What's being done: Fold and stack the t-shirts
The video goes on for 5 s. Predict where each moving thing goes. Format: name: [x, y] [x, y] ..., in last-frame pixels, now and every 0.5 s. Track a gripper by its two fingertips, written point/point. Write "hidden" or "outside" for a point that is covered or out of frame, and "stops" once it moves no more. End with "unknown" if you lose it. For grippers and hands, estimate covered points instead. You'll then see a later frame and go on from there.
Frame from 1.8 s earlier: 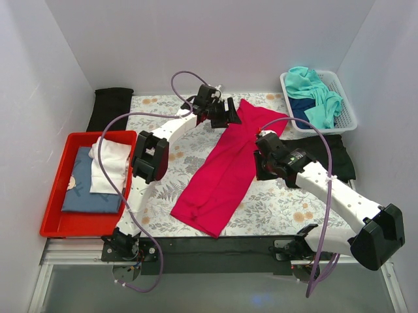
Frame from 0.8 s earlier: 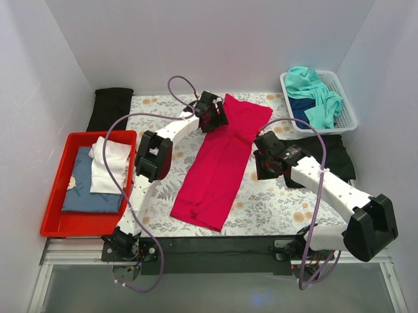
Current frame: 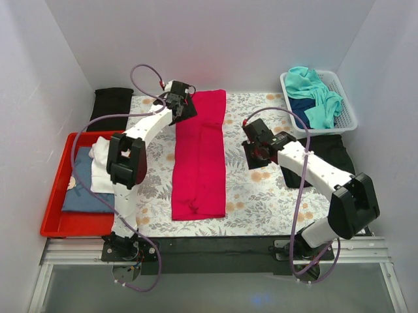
crimson t-shirt: [200, 155] [200, 155] [200, 155] [200, 155] [200, 155] [199, 156] [199, 157] [199, 158] [200, 160] [202, 162] [205, 164]
robot's left gripper: [182, 123]/[190, 111] [177, 157]/[187, 144] [179, 188]/[187, 177] [179, 204]/[184, 196] [179, 219]/[183, 211] [167, 226]/[171, 217] [172, 214]/[177, 205] [169, 220]/[174, 211] [168, 224]/[173, 215] [163, 227]/[168, 218] [177, 212]/[181, 202]
robot's right gripper: [249, 166]/[254, 165] [225, 180]/[229, 177] [216, 197]/[220, 194] [209, 211]/[212, 209] [217, 217]/[221, 215] [231, 220]/[235, 218] [218, 200]/[222, 198] [218, 211]/[221, 209] [222, 214]/[225, 213] [228, 216]/[231, 215] [234, 216]/[238, 214]

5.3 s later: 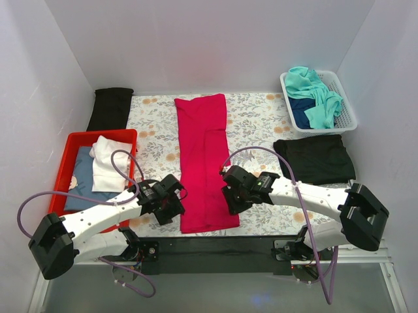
crimson t-shirt: [206, 164] [206, 164] [206, 164] [206, 164] [205, 163] [204, 155] [204, 143] [204, 138] stops
robot's left gripper: [176, 219]/[180, 209] [179, 224]/[182, 218] [182, 227]/[185, 221] [183, 227]/[183, 225] [184, 225]/[184, 225] [189, 196]/[189, 196] [193, 158]/[193, 158] [184, 141]/[184, 141] [184, 135]/[187, 130] [187, 140]/[189, 134] [183, 167]/[186, 159]
robot's right gripper: [229, 212]/[235, 209] [229, 220]/[242, 213] [231, 223]/[242, 218] [234, 223]/[237, 221] [235, 222]/[235, 222] [229, 201]/[229, 201] [228, 168]/[228, 168] [227, 140]/[227, 140] [224, 132]/[232, 131] [231, 141]/[238, 140] [230, 161]/[239, 160]

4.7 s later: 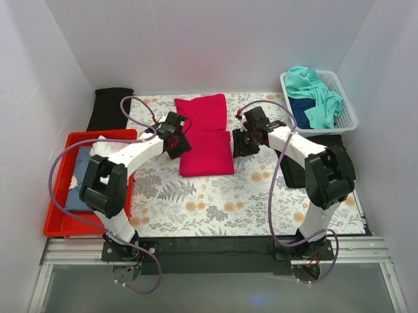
crimson t-shirt: [204, 136] [204, 136] [204, 136] [204, 136] [205, 139] [204, 147] [203, 157] [203, 156] [202, 149] [202, 147] [202, 143]
robot's left gripper: [184, 154]/[188, 148] [182, 176]/[185, 169] [183, 176]/[185, 169] [184, 172]/[186, 166] [188, 170]/[188, 170] [184, 178]/[184, 178] [182, 188]/[182, 188] [180, 186]/[180, 186] [180, 161]/[180, 161] [178, 136]/[178, 136] [178, 129]/[179, 127]
robot's right gripper: [234, 155]/[242, 154] [230, 164]/[238, 163] [228, 165]/[237, 163] [227, 171]/[235, 170] [228, 173]/[228, 173] [234, 181]/[234, 181] [237, 183]/[237, 183] [237, 183]/[237, 183] [226, 149]/[226, 149] [219, 127]/[219, 127] [220, 120]/[220, 120]

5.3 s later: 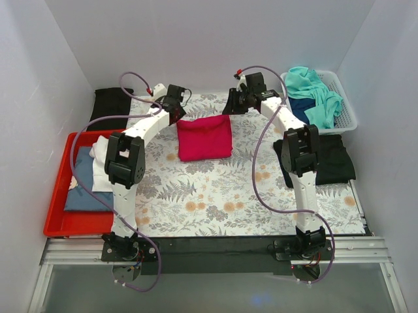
crimson t-shirt: [204, 138] [204, 138] [204, 138] [204, 138] [202, 136] [202, 136] [202, 136] [201, 136] [209, 144] [235, 157] [278, 163]
robot's left gripper: [176, 118]/[178, 112] [182, 119]/[183, 114] [190, 128]/[192, 124] [187, 122]/[188, 119] [182, 119]/[185, 113] [177, 116]/[181, 106] [178, 124]/[183, 112] [173, 123]/[178, 111] [170, 125]/[175, 113] [172, 127]/[177, 115] [179, 126]/[184, 115]
robot's right gripper: [223, 112]/[228, 112] [223, 122]/[228, 122] [215, 123]/[219, 123] [218, 116]/[223, 116] [243, 110]/[248, 111] [233, 130]/[244, 130] [226, 133]/[237, 133] [211, 136]/[220, 135] [215, 140]/[216, 140] [263, 160]/[263, 160] [315, 157]/[315, 157]

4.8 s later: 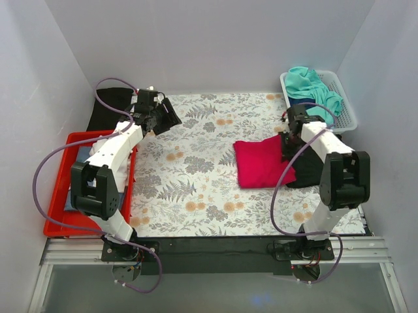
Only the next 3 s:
crimson t-shirt: [264, 162] [296, 164] [315, 162] [322, 161] stops
robot's left gripper: [175, 129]/[180, 118] [180, 126]/[185, 115] [183, 124]/[188, 113] [184, 124]/[189, 114] [184, 125]/[189, 115] [180, 132]/[185, 121] [171, 134]/[180, 118]
robot's right gripper: [284, 160]/[285, 160] [326, 160]/[326, 160] [343, 161]/[343, 161] [341, 149]/[359, 155] [324, 136]/[349, 143] [275, 119]/[300, 120] [237, 119]/[259, 113]

